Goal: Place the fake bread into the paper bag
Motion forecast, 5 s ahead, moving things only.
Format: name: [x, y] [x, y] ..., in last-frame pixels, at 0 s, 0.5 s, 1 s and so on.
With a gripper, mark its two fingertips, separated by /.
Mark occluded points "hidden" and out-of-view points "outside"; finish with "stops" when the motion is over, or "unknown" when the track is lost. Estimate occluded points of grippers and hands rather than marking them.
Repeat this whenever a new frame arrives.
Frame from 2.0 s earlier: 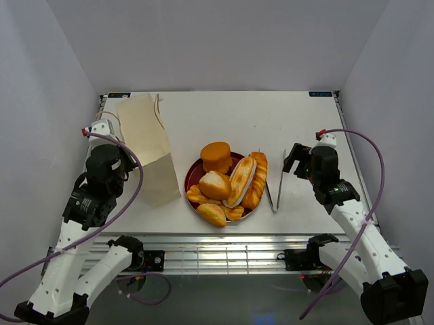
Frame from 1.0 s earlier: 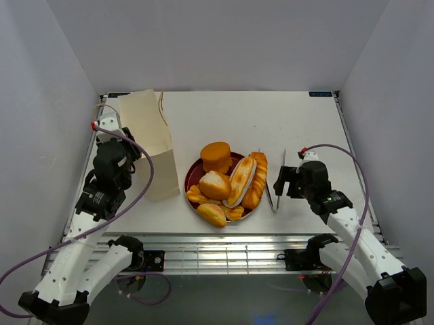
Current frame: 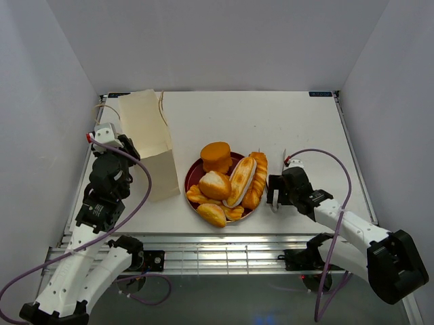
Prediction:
metal tongs: [274, 181] [275, 179] [279, 176] [279, 176] [279, 176] [282, 175] [286, 174] [289, 173] [290, 167] [280, 156] [259, 160]
right gripper: [269, 203]/[283, 204] [267, 195]/[281, 197] [273, 189]/[285, 191] [269, 188]/[283, 190] [270, 187]/[283, 188] [275, 185]/[286, 186] [278, 184]/[290, 185] [282, 182]/[295, 184] [283, 177]/[298, 176] [277, 170]/[289, 166] [261, 174]/[269, 166]

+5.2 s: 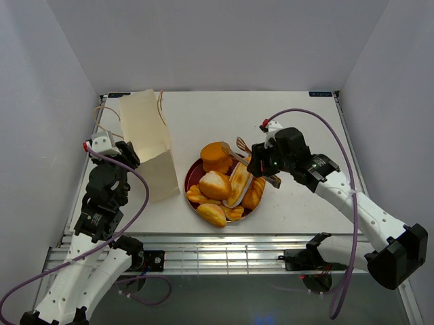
metal tongs: [250, 162] [248, 160] [244, 158] [241, 158] [242, 159] [242, 162] [242, 163] [242, 160] [240, 154] [239, 147] [238, 125]
orange muffin-shaped bread: [216, 158] [216, 158] [216, 158] [216, 158] [216, 158] [215, 158] [214, 157] [213, 157] [212, 152] [211, 144] [201, 115]
left gripper: [102, 138]/[123, 141] [103, 138]/[124, 141] [103, 139]/[124, 141] [102, 140]/[123, 142] [102, 141]/[123, 143] [102, 142]/[123, 144] [101, 142]/[122, 144] [99, 143]/[122, 145] [98, 145]/[121, 146] [94, 149]/[119, 147] [91, 156]/[113, 149]
right gripper: [253, 175]/[260, 166] [247, 170]/[256, 162] [243, 168]/[252, 160] [241, 167]/[250, 160] [242, 168]/[249, 161] [242, 170]/[249, 163] [242, 171]/[249, 165] [242, 168]/[248, 162] [241, 162]/[247, 156] [240, 155]/[246, 149] [239, 135]/[246, 127]

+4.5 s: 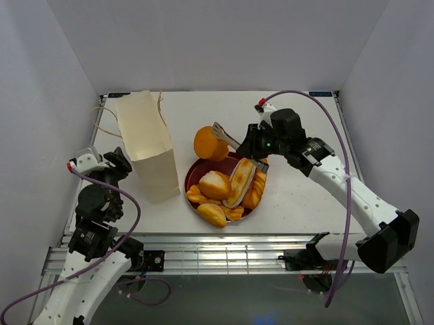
paper bag: [149, 147] [149, 147] [149, 147] [149, 147] [149, 147] [149, 147] [149, 147] [141, 148] stops
metal tongs: [239, 147] [238, 124] [228, 110] [201, 111] [181, 117] [176, 122] [174, 126] [172, 125] [180, 128] [199, 137] [228, 160]
orange muffin-shaped bread: [211, 144] [200, 113] [180, 94] [149, 98] [133, 107] [135, 115] [141, 128] [144, 160] [145, 166] stops
left gripper: [94, 150]/[119, 147] [91, 156]/[112, 149] stops
right gripper: [239, 154]/[245, 148] [239, 134]/[246, 126] [230, 121]/[238, 112] [206, 123]/[214, 113] [186, 127]/[193, 118] [179, 131]/[186, 123] [176, 134]/[184, 126] [174, 135]/[184, 125] [184, 140]/[194, 128] [204, 150]/[214, 138] [231, 173]/[241, 161]

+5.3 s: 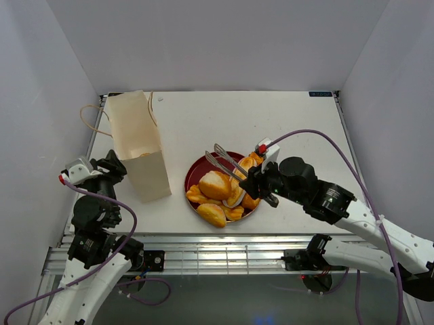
metal tongs: [239, 174] [247, 188] [248, 193] [249, 196] [249, 200] [248, 202] [249, 202] [247, 199] [245, 194] [244, 186] [238, 157]
round bread roll: [215, 186] [215, 186] [215, 186] [215, 186] [215, 186] [215, 185] [215, 185] [214, 184] [212, 181] [209, 169] [198, 132]
right gripper: [241, 186]/[250, 174] [249, 198]/[256, 185] [249, 204]/[256, 189] [250, 207]/[256, 191] [250, 210]/[255, 194] [250, 211]/[254, 195] [250, 210]/[255, 197] [249, 207]/[253, 195] [246, 202]/[251, 191] [246, 194]/[252, 183] [241, 168]/[251, 158]

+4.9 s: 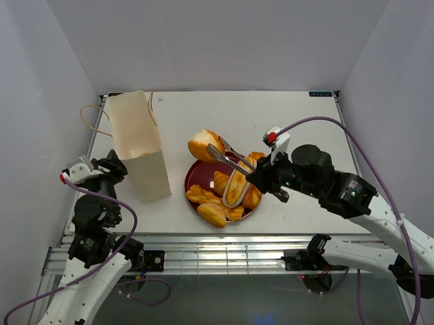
metal tongs: [245, 169] [222, 128] [189, 120] [177, 137] [181, 145] [181, 146] [180, 146] [181, 145] [198, 146] [219, 162] [234, 190]
round bread roll: [206, 146] [178, 97] [139, 90] [130, 116] [135, 125] [136, 127] hidden hidden hidden hidden hidden
right gripper: [247, 179]/[256, 169] [226, 141]/[239, 131] [193, 132]/[206, 121] [181, 148]/[192, 138] [184, 156]/[194, 146] [184, 157]/[195, 146] [183, 158]/[194, 145] [184, 158]/[196, 144] [202, 160]/[216, 148] [222, 175]/[235, 163] [236, 200]/[245, 187]

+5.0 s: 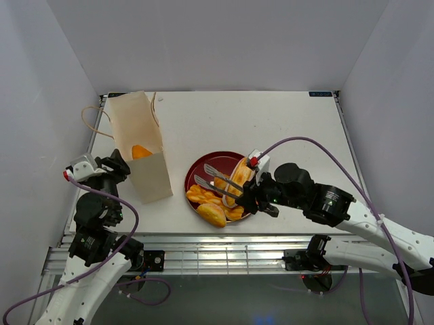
metal tongs: [235, 192] [243, 210] [246, 216] [246, 217] [246, 218] [244, 212] [234, 193] [217, 172] [196, 153] [180, 150] [179, 146]
small oval bread roll: [212, 215] [212, 215] [212, 215] [212, 215] [212, 215] [211, 206] [196, 183] [176, 158] [151, 138] [141, 137] [146, 157]
right gripper: [237, 202]/[245, 188] [245, 219]/[249, 204] [247, 224]/[250, 210] [247, 226]/[249, 212] [246, 226]/[248, 214] [245, 219]/[248, 209] [235, 201]/[241, 192] [220, 182]/[228, 172] [200, 163]/[209, 154] [184, 159]/[192, 149] [183, 159]/[192, 145]

